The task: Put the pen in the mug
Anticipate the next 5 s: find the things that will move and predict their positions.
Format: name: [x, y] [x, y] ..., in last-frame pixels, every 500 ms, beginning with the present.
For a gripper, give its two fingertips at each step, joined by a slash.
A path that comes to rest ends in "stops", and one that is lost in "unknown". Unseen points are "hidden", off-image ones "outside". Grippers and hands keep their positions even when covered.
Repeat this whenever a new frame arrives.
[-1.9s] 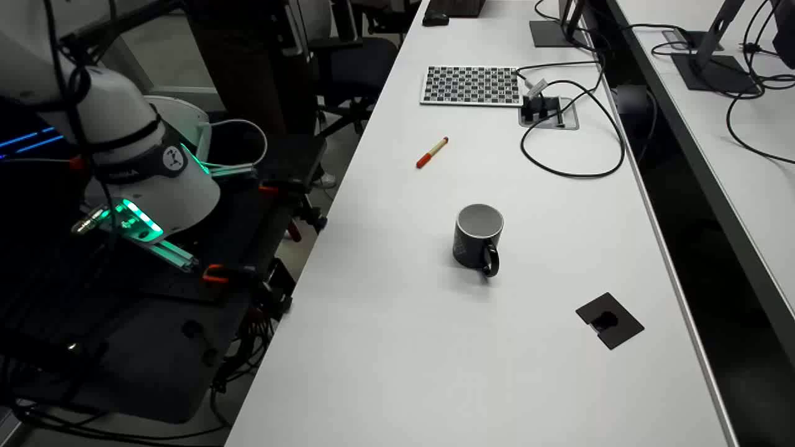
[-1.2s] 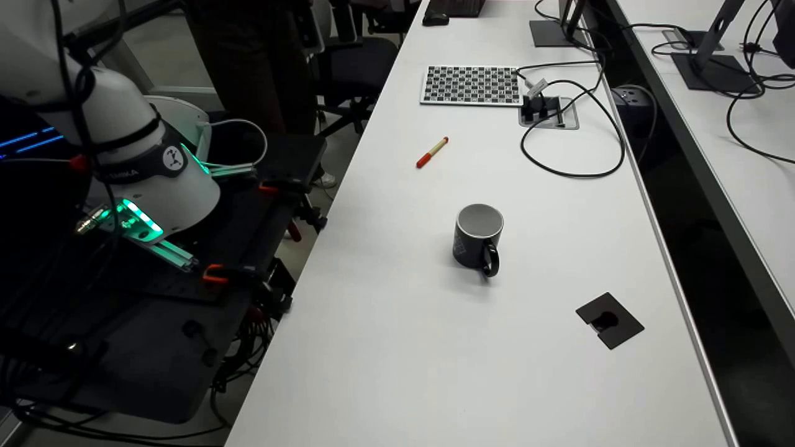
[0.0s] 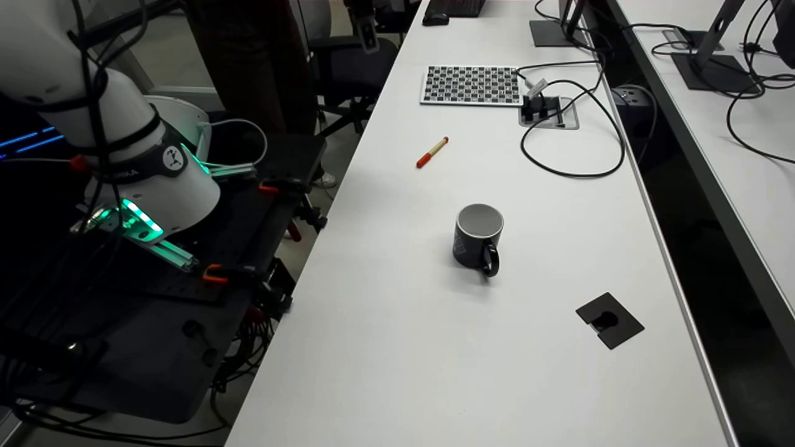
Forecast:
gripper: [375, 52]/[365, 36] [392, 66]/[369, 47] [395, 60]/[369, 43] [400, 54]/[366, 40] [411, 60]/[373, 45] [417, 75]/[378, 58] [442, 55]/[407, 43] [442, 96]/[411, 84] [445, 118]/[415, 105] [445, 117]/[415, 104] [444, 111]/[414, 99]

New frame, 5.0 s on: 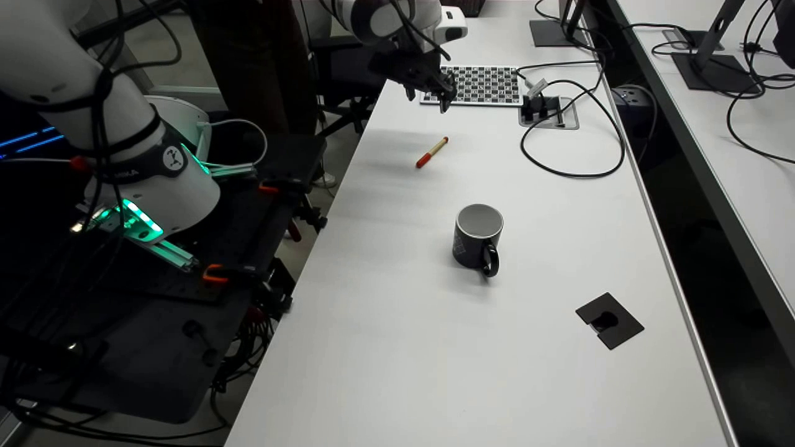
gripper: [444, 111]/[414, 99] [450, 121]/[421, 109] [457, 140]/[429, 127] [454, 141]/[426, 128] [451, 141]/[424, 128] [455, 147]/[429, 135] [453, 148]/[428, 137] [454, 150]/[429, 139] [450, 148]/[435, 142] [447, 144]/[443, 143] [449, 144]/[445, 143]

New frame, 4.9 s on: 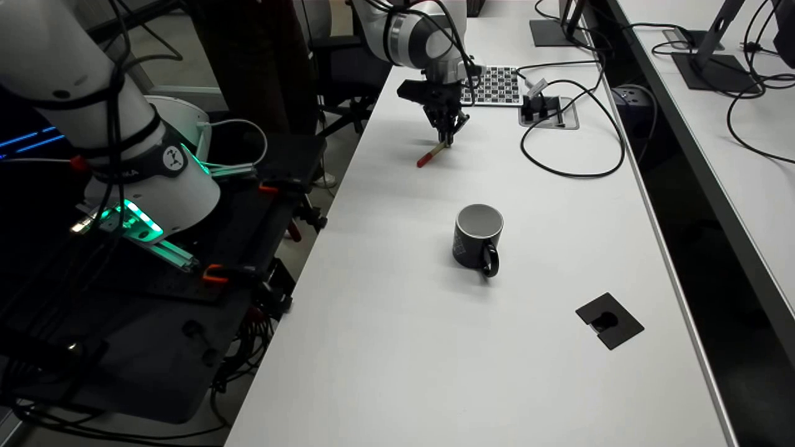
tan pen with red cap: [434, 151] [439, 148] [444, 144] [457, 134] [475, 120] [493, 106] [508, 101] [500, 113] [500, 123] [511, 129] [514, 138]
gripper: [449, 144]/[445, 143] [451, 142]/[447, 141] [451, 142]/[447, 140] [477, 117]/[472, 116] [491, 104]/[486, 104] [508, 89]/[504, 88] [534, 74]/[531, 73] [512, 102]/[510, 101] [523, 104]/[521, 103] [537, 112]/[535, 111] [543, 127]/[541, 125]

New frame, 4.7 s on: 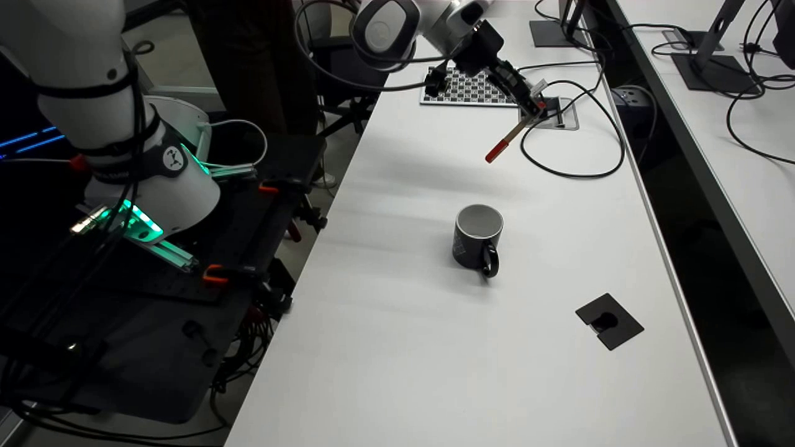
tan pen with red cap: [515, 132] [513, 143] [511, 155] [510, 167] [513, 175] [513, 175] [512, 179] [507, 186] [503, 190] [504, 194] [483, 233]
gripper: [538, 114]/[536, 113] [541, 139]/[540, 137] [535, 145]/[535, 142] [536, 155]/[536, 152] [541, 160]/[542, 156] [539, 163]/[540, 159] [536, 168]/[538, 165] [530, 177]/[532, 174] [526, 182]/[529, 178] [528, 186]/[531, 182] [523, 193]/[532, 181]

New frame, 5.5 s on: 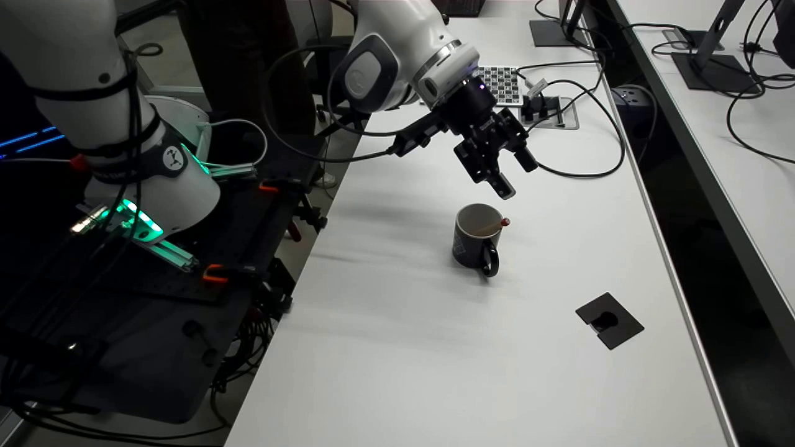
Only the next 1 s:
gripper: [513, 196]/[533, 171] [508, 182]/[516, 160] [502, 158]/[493, 140]

